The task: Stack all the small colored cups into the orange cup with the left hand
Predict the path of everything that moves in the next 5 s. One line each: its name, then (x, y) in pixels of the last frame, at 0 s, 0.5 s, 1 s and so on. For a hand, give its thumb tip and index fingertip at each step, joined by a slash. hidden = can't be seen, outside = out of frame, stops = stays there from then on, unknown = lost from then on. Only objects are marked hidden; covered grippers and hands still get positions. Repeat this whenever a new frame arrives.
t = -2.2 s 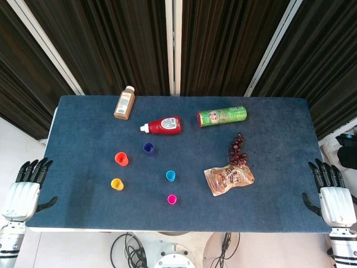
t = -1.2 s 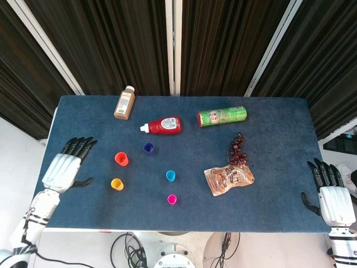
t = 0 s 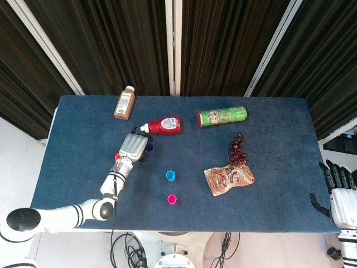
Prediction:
small purple cup: (149, 149) (150, 149) (138, 148) (118, 152) (118, 156) (121, 158) stops
small yellow cup: (117, 184) hidden (117, 184) (117, 184) (117, 184) (117, 184) (117, 184) (117, 184) (117, 184) (117, 184) (117, 173)
left robot hand: (146, 156)/(152, 138) (148, 155)/(153, 141) (138, 153)/(142, 139) (119, 158)/(121, 144) (118, 161)/(120, 146) (119, 163)/(124, 143) (116, 174)/(121, 153) (107, 195)/(114, 174) (116, 194)/(122, 176) (119, 191)/(123, 177) (119, 179)/(120, 167)
right robot hand: (311, 194)/(320, 163) (312, 193)/(321, 162) (309, 193)/(317, 162) stops

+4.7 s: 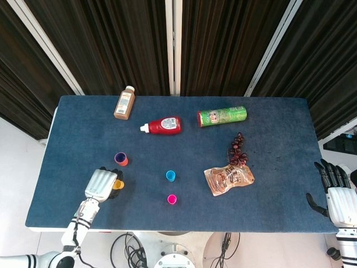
small yellow cup: (118, 184) (117, 167) (118, 156) (120, 157) hidden (121, 158) (121, 158) (121, 158) (121, 158) hidden (121, 158)
small light blue cup: (171, 176) (171, 176) (171, 176) (171, 176) (171, 176) (171, 176) (171, 176) (171, 176) (157, 162) (129, 158) (120, 157)
left robot hand: (119, 190)/(122, 178) (119, 173)/(120, 160) (120, 162)/(121, 149) (121, 162)/(123, 147) (135, 168)/(142, 147) (156, 183)/(168, 163) (167, 184)/(178, 168) (170, 182)/(178, 168) (158, 168)/(164, 152) (131, 163)/(135, 148) (122, 162)/(125, 147)
right robot hand: (308, 193)/(315, 162) (308, 194)/(315, 162) (311, 193)/(319, 162) (312, 193)/(319, 162) (310, 193)/(319, 162) (311, 194)/(319, 163) (313, 193)/(321, 162) (314, 193)/(323, 162) (314, 193)/(323, 162) (314, 194)/(323, 162) (312, 193)/(320, 162)

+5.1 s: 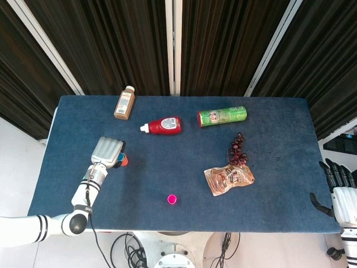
left robot hand: (121, 162)/(124, 147) (123, 164)/(130, 140) (137, 189)/(148, 164) (156, 202)/(169, 186) (168, 204)/(182, 191) (172, 204)/(185, 193) (172, 204)/(183, 193) (167, 196)/(178, 184) (139, 164)/(148, 149) (123, 161)/(130, 144) (121, 162)/(129, 141)
right robot hand: (311, 193)/(320, 162) (311, 193)/(320, 162) (312, 193)/(321, 161) (313, 195)/(322, 164) (315, 196)/(325, 165) stops

